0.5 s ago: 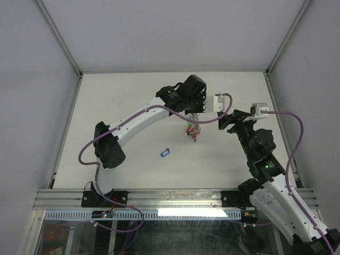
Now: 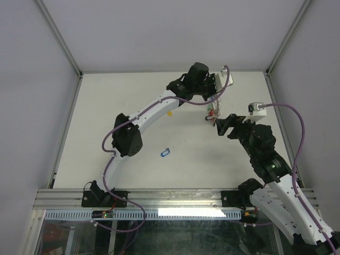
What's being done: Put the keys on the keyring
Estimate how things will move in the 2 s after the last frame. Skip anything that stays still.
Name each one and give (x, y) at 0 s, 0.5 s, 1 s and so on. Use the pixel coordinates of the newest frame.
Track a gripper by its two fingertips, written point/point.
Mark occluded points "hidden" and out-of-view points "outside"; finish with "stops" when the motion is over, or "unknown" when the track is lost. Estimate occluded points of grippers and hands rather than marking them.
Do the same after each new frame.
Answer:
large metal keyring with tagged keys: (214, 109) (204, 121) stops
robot's left gripper: (219, 92)/(219, 93) (212, 114)/(212, 114) (197, 115)/(200, 121) (143, 108)/(160, 112) (108, 117)/(128, 116)
robot's right gripper: (216, 120)/(232, 119) (211, 122)/(226, 122) (209, 123)/(227, 123) (209, 118)/(228, 115) (220, 121)/(240, 119)

